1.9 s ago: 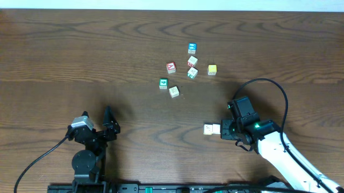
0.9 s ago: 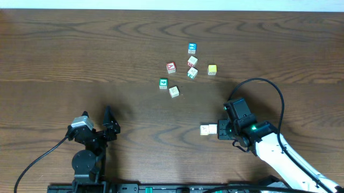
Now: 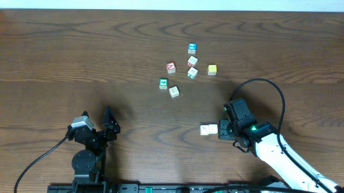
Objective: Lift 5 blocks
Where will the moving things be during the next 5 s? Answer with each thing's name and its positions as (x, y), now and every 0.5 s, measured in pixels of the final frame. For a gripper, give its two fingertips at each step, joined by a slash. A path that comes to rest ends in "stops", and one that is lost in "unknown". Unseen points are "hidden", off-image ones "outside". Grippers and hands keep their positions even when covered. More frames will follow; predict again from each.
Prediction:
robot's right gripper: (222, 128)/(228, 128) (221, 127)/(227, 127) (220, 128)/(228, 128) (219, 126)/(228, 127) (218, 122)/(228, 123) (229, 119)/(232, 119) (232, 129)/(232, 129) (229, 130)/(229, 130) (225, 128)/(225, 128) (224, 130)/(224, 130) (224, 127)/(225, 127)

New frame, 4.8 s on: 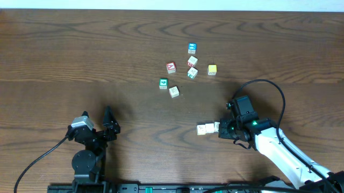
robot's right gripper: (224, 130)/(224, 130) (224, 122)/(225, 122) (220, 124)/(220, 124) (221, 120)/(222, 120) (219, 117)/(219, 117) (218, 122)/(218, 122) (221, 120)/(221, 120) (220, 126)/(220, 126) (218, 127)/(218, 127) (221, 108)/(229, 109) (212, 80)/(226, 80)

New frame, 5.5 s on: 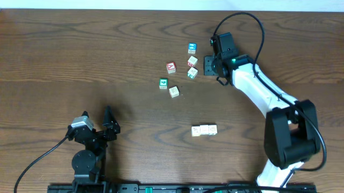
robot's right gripper: (207, 64)/(219, 64) (211, 65)/(223, 66) (209, 66)/(221, 67) (211, 68)/(217, 68) (212, 71)/(218, 71) (225, 74)/(231, 74) (226, 84)/(233, 83) (227, 110)/(233, 110) (222, 123)/(228, 123) (220, 125)/(225, 125) (219, 126)/(225, 127)

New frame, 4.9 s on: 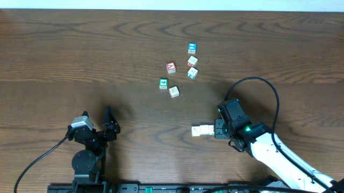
robot's right gripper: (219, 126)/(225, 126) (220, 128)/(225, 128) (219, 128)/(226, 129) (218, 128)/(228, 128) (221, 123)/(226, 123) (234, 130)/(234, 130) (229, 128)/(229, 128) (226, 128)/(226, 128) (226, 124)/(226, 124) (222, 119)/(223, 119) (220, 122)/(220, 122)

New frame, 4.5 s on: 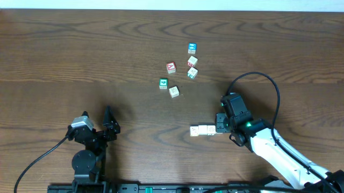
robot's left gripper: (86, 112)/(108, 108) (86, 112)/(108, 108) (86, 112)/(108, 108) (86, 112)/(108, 108) (101, 111)/(121, 109) (137, 89)/(156, 91) (144, 96)/(161, 97) (159, 93)/(177, 96) (160, 95)/(176, 91) (166, 93)/(183, 90) (165, 93)/(181, 91)
robot's right gripper: (222, 119)/(223, 119) (220, 122)/(220, 122) (219, 117)/(219, 117) (238, 102)/(238, 102) (247, 98)/(248, 98) (247, 98)/(249, 99) (245, 100)/(248, 101) stops

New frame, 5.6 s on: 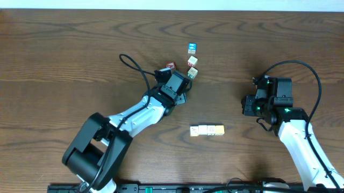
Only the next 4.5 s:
robot's left gripper: (165, 96)/(180, 92) (167, 96)/(181, 92) (166, 96)/(174, 94) (165, 95)/(173, 93) (165, 96)/(171, 95) (169, 102)/(176, 102) (162, 110)/(169, 110) (156, 101)/(164, 102) (172, 119)/(178, 120) (175, 126)/(181, 127)

